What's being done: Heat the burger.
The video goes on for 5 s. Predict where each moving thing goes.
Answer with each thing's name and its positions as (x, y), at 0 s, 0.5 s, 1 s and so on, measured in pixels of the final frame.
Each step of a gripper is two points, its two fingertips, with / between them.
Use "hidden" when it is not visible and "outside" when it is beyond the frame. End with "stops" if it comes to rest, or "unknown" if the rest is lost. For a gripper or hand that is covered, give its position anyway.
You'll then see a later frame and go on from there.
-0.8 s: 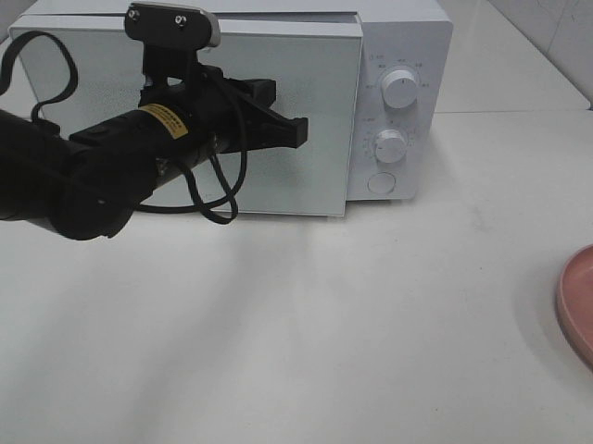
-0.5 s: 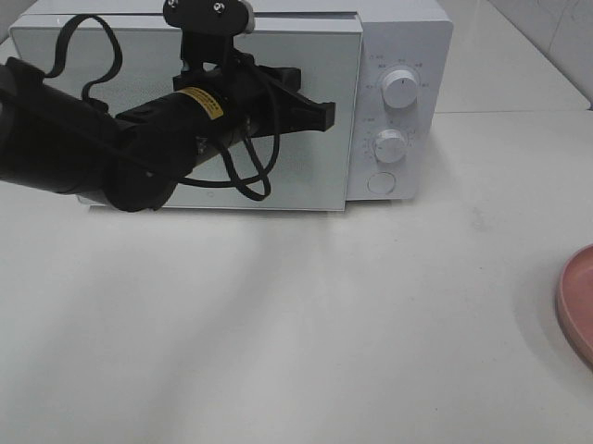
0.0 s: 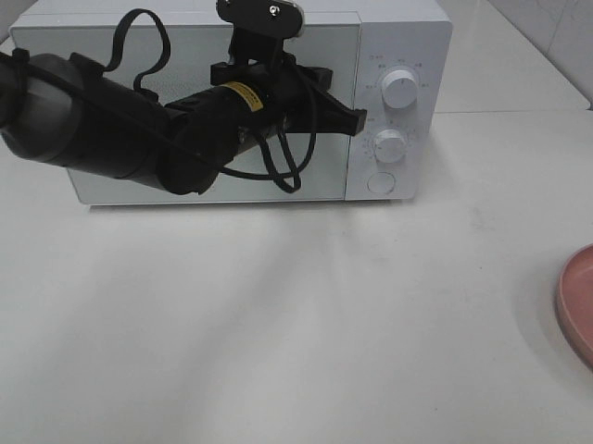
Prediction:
black robot gripper: (331, 80)/(323, 76) (344, 113)/(336, 108) (357, 146)/(349, 141) (308, 236)/(300, 230) (279, 290)/(271, 283) outside outside outside outside outside outside

